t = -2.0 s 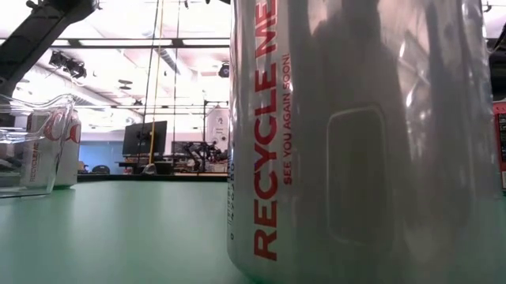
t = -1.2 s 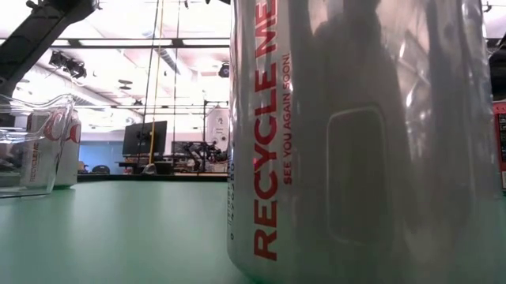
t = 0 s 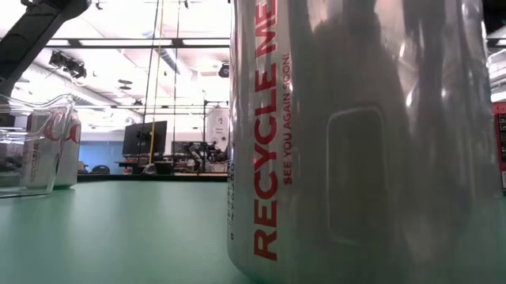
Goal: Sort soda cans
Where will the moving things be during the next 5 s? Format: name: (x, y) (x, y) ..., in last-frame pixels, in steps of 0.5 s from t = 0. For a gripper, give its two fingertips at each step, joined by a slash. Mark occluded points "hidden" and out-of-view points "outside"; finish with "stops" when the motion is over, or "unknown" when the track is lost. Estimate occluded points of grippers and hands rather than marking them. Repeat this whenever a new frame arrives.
red and green soda can: (501, 148) (501, 148) (501, 148) (501, 148) (501, 148) (501, 148) (501, 148) (501, 148) (501, 148) (501, 148) (500, 131)
robot's left gripper: (285, 10)/(285, 10) (279, 11)/(279, 11) (278, 13)/(278, 13) (278, 13)/(278, 13) (278, 13)/(278, 13) (278, 14)/(278, 14) (278, 15)/(278, 15) (276, 20)/(276, 19) stops
robot's right gripper: (341, 81)/(351, 87) (364, 108)/(366, 109) (374, 133)/(377, 133) (390, 142)/(390, 142) (412, 142)/(412, 142) (416, 142)/(413, 141) (401, 91)/(400, 96) (447, 66)/(440, 78) (495, 96)/(478, 99) outside/(499, 126) (493, 100)/(481, 108)

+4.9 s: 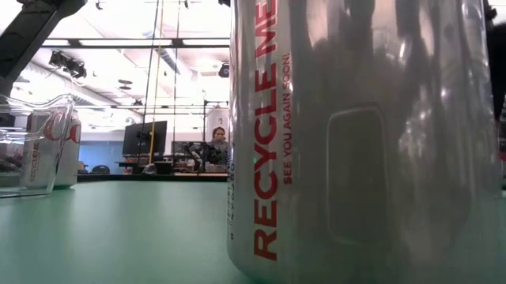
red and green soda can: (501, 148) (494, 66) hidden hidden hidden hidden hidden hidden hidden hidden hidden
robot's right gripper: (499, 113)/(486, 119) (463, 2)/(457, 33) outside outside outside outside outside outside outside outside outside

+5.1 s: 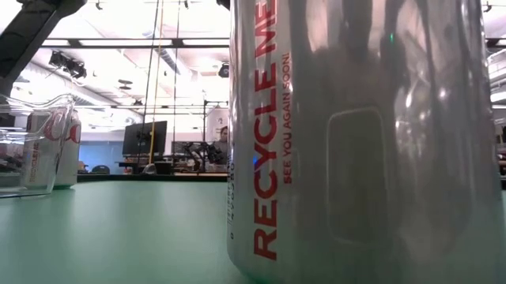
robot's left gripper: (271, 29)/(271, 29) (255, 25)/(255, 25) (259, 25)/(259, 25) (276, 39)/(276, 39) (268, 48)/(268, 48) (234, 48)/(234, 48) (219, 52)/(219, 52) (214, 42)/(214, 42) (215, 62)/(215, 62) stops
robot's right gripper: outside outside (377, 104)/(377, 104) (327, 119)/(327, 119) (313, 130)/(314, 131) (299, 113)/(300, 115) (288, 107)/(289, 115) (269, 93)/(270, 117) (239, 105)/(247, 125) (213, 118)/(224, 132) (261, 49)/(265, 66)

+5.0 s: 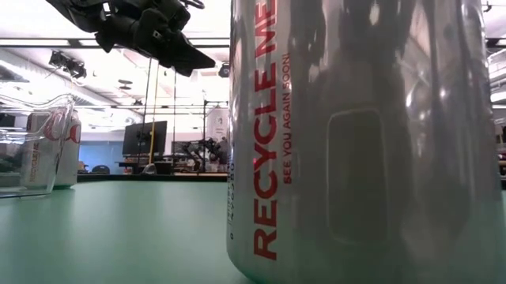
red and green soda can: hidden hidden (493, 33) (499, 11) hidden hidden hidden hidden hidden hidden hidden
robot's left gripper: (214, 63)/(214, 63) (214, 63)/(214, 63) (215, 61)/(215, 61) (216, 60)/(216, 60) (218, 56)/(218, 56) (219, 55)/(219, 55) (219, 54)/(219, 54) stops
robot's right gripper: (261, 49)/(265, 66) (347, 27)/(349, 46) outside/(428, 31) outside/(493, 38) outside outside outside outside outside outside outside

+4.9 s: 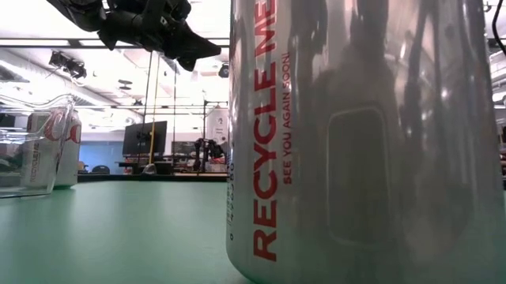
robot's left gripper: (220, 50)/(220, 50) (220, 50)/(220, 50) (219, 55)/(219, 55) (206, 58)/(206, 58) (152, 61)/(152, 61) (110, 64)/(110, 64) (89, 72)/(89, 72) (69, 85)/(72, 84) (60, 91)/(65, 91) (42, 103)/(47, 104) (61, 107)/(67, 104)
robot's right gripper: outside outside outside (393, 45)/(392, 45) (298, 61)/(298, 61) (287, 56)/(286, 59) (291, 35)/(282, 54) (291, 43)/(282, 61) (296, 56)/(286, 72) (293, 52)/(283, 68) (293, 51)/(282, 68)

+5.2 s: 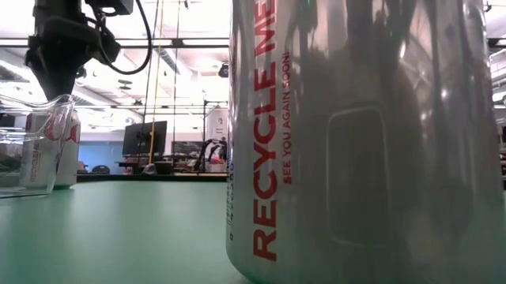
robot's left gripper: (55, 107)/(63, 103) (43, 115)/(52, 113) (50, 105)/(59, 103) (45, 111)/(54, 108) (43, 113)/(50, 110) (54, 109)/(61, 103) (54, 110)/(63, 104) (48, 98)/(56, 93) (42, 111)/(47, 108) (50, 125)/(58, 124) (52, 132)/(60, 130)
robot's right gripper: (292, 53)/(282, 69) (291, 56)/(281, 72) (291, 56)/(282, 72) (292, 59)/(283, 75) (292, 61)/(283, 77) (292, 62)/(283, 77) (295, 66)/(286, 81) (297, 68)/(288, 83) (299, 71)/(290, 86) stops

